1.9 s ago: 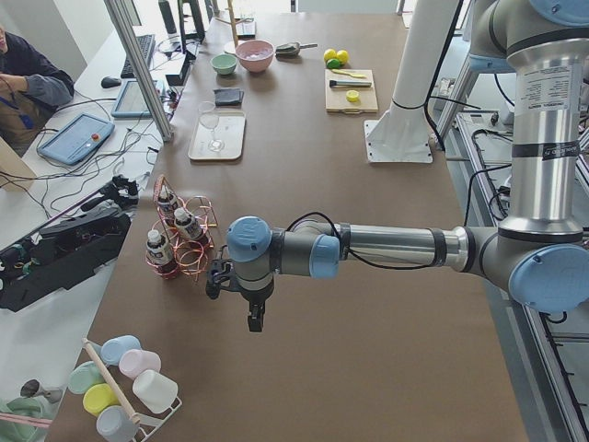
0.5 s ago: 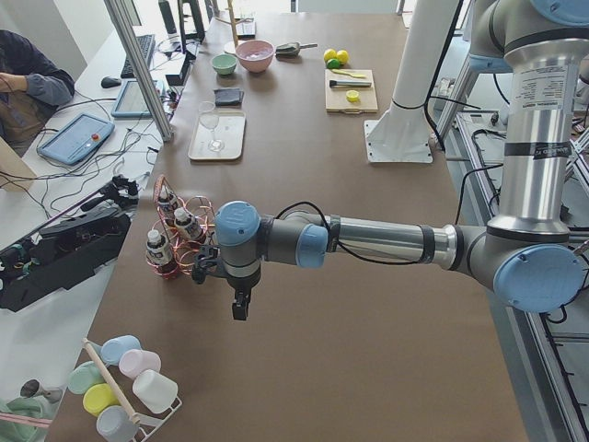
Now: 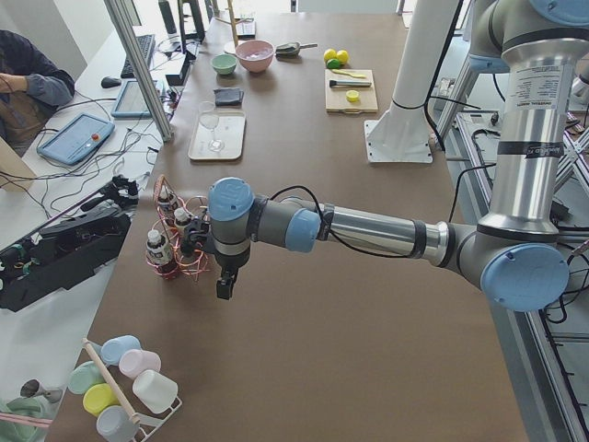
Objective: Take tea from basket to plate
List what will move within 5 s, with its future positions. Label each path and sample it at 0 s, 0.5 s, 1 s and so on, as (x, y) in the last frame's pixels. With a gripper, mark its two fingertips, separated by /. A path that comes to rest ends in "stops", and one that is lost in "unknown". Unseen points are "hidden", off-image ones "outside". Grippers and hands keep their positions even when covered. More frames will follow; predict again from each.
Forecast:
robot's left gripper: (227, 295)/(238, 264) (201, 261)/(219, 235) (177, 231)/(206, 214) (156, 210)/(191, 202) (142, 190)/(177, 184) (135, 186)/(169, 180) (142, 183)/(174, 179) (143, 184)/(173, 181) (147, 191)/(173, 189) (158, 195)/(167, 194) (158, 190)/(167, 190)

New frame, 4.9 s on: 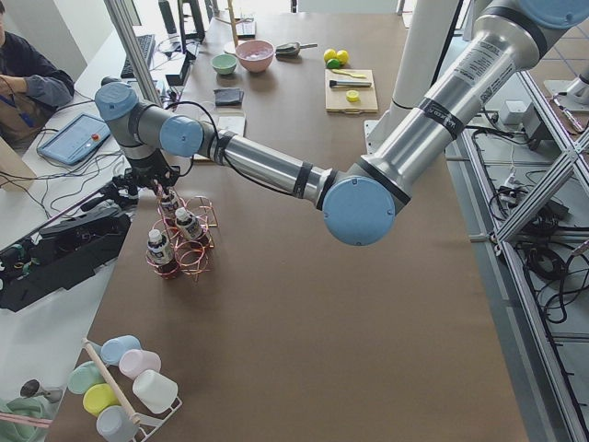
copper wire basket: (182, 234) (191, 223) (199, 225) (207, 224) (217, 214) (233, 199) (260, 177) (287, 155) (298, 144) (304, 135) (306, 127)
tea bottle: (171, 208) (175, 197) (183, 198) (192, 197) (202, 189) (218, 176) (247, 155) (275, 134) (286, 124) (291, 116) (293, 109)
tea bottle: (162, 254) (171, 244) (178, 246) (186, 246) (195, 235) (212, 220) (240, 196) (268, 171) (283, 159) (290, 149) (293, 141)
tea bottle: (191, 229) (200, 217) (208, 218) (218, 218) (228, 209) (245, 195) (270, 174) (296, 153) (308, 142) (314, 132) (315, 124)
robot's left gripper: (159, 192)/(167, 192) (158, 181)/(166, 181) (162, 178)/(171, 179) (174, 179)/(183, 180) (187, 166)/(196, 167) (216, 138)/(224, 139) (247, 121)/(254, 123) (280, 109)/(286, 111) (294, 98)/(300, 99) (296, 89)/(303, 90) (298, 81)/(305, 82)
robot's right gripper: (293, 9)/(292, 1) (292, 9)/(291, 1) (292, 8)/(291, 0) (292, 8)/outside (292, 7)/outside (292, 7)/outside (292, 7)/outside (292, 7)/outside (290, 5)/outside (280, 6)/outside (270, 24)/(261, 17)

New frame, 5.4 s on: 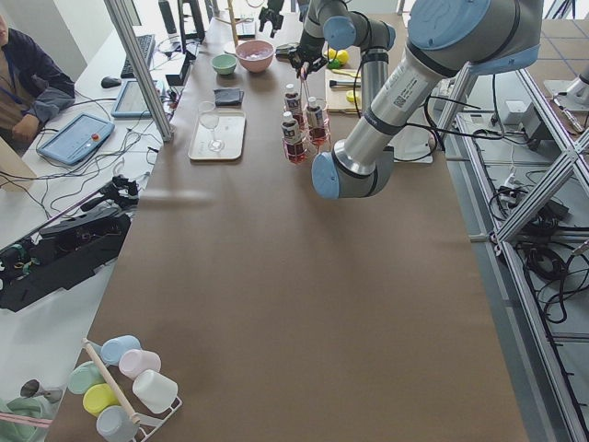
robot's right gripper: (269, 37)/(259, 31) (272, 49)/(261, 47) (282, 67)/(270, 63) (283, 78)/(269, 73) (284, 77)/(269, 72) (288, 74)/(272, 68) (295, 81)/(279, 75) (301, 90)/(285, 84) (297, 93)/(285, 88) (290, 92)/(278, 87) (290, 97)/(278, 91)

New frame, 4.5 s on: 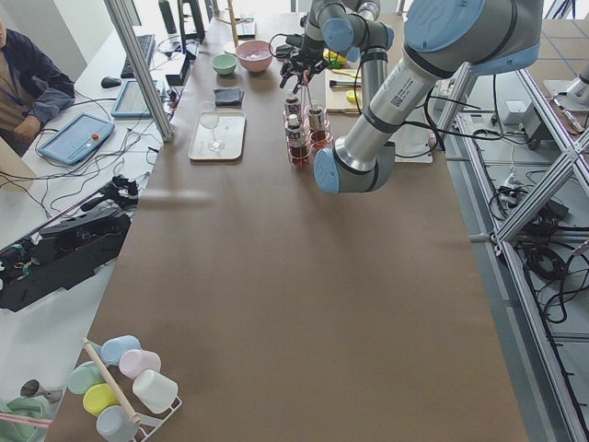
copper wire basket: (307, 129) (307, 129) (307, 129) (307, 129) (307, 129) (307, 129) (305, 125) (301, 119) (291, 118) (278, 120) (260, 129)
tea bottle: (293, 111) (293, 111) (293, 111) (292, 102) (288, 89) (279, 71) (256, 67) (222, 74) (213, 85) (214, 97) (215, 106)
tea bottle: (296, 141) (296, 141) (296, 141) (297, 141) (297, 141) (297, 140) (294, 137) (289, 132) (277, 133) (263, 137) (242, 148)
tea bottle: (318, 124) (318, 124) (318, 124) (318, 124) (318, 124) (318, 124) (315, 121) (311, 117) (300, 116) (288, 118) (270, 127)
robot's left gripper: (300, 82)/(306, 83) (301, 82)/(306, 83) (301, 82)/(307, 83) (302, 82)/(307, 83) (302, 82)/(308, 83) (302, 82)/(308, 83) (302, 81)/(308, 82) (298, 79)/(303, 80) (286, 75)/(292, 77) (270, 72)/(277, 74) (244, 79)/(251, 81)
robot's right gripper: (290, 92)/(278, 87) (290, 97)/(278, 91) (287, 96)/(282, 94) (288, 89)/(282, 87) (282, 72)/(277, 70) (267, 42)/(262, 41) (238, 31)/(235, 29) (207, 47)/(204, 44) (198, 67)/(196, 63) (199, 78)/(197, 74) (204, 88)/(202, 83)

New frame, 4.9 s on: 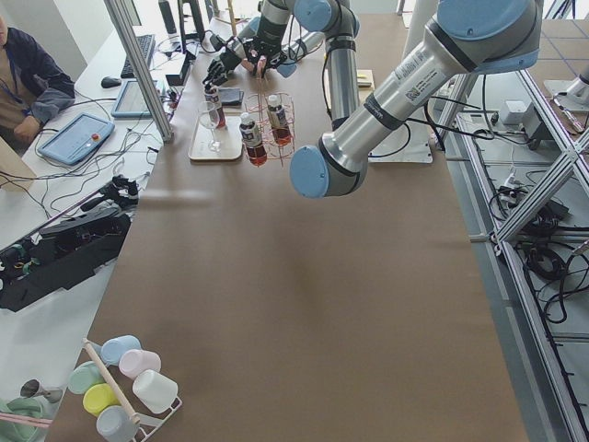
copper wire basket: (268, 122) (234, 152) (199, 183) (175, 214) (174, 239) (175, 249) (176, 258) (178, 261) (179, 259) stops
tea bottle: (252, 140) (212, 173) (172, 207) (145, 239) (150, 266) (151, 274) (152, 282) (153, 285) (155, 281) (157, 278) (157, 277)
tea bottle: (278, 120) (243, 151) (209, 182) (185, 211) (187, 235) (188, 244) (190, 253) (191, 257) (194, 255) stops
robot's left gripper: (253, 76)/(260, 78) (209, 94)/(217, 96) (158, 132)/(167, 133) (133, 176)/(143, 177) (130, 204)/(140, 205) (135, 216)/(144, 217) (140, 224)/(150, 225) (145, 230)/(154, 232) (142, 232)/(162, 235) (133, 227)/(169, 231) (147, 244)/(185, 238)
robot's right gripper: (203, 86)/(202, 82) (206, 90)/(202, 82) (206, 84)/(201, 73) (211, 49)/(207, 39) (231, 19)/(232, 7) (252, 7)/outside (274, 9)/(274, 0) (287, 16)/(288, 9) (292, 13)/(294, 6) (293, 8)/(296, 1) (293, 6)/outside

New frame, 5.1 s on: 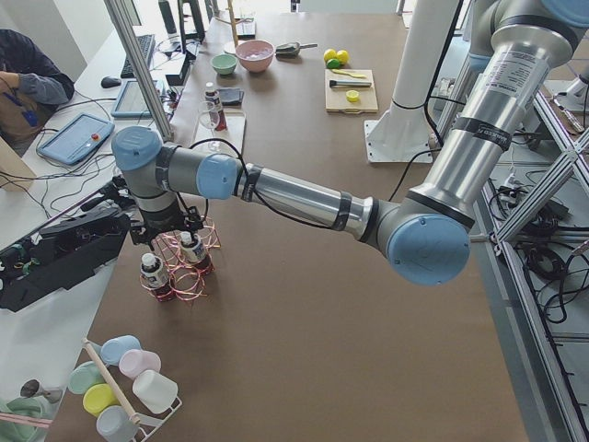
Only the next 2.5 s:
robot's left gripper: (159, 251)/(195, 241) (211, 291)/(237, 266) (227, 310)/(240, 276) (229, 327)/(235, 291) (233, 331)/(235, 295) (228, 328)/(232, 293)

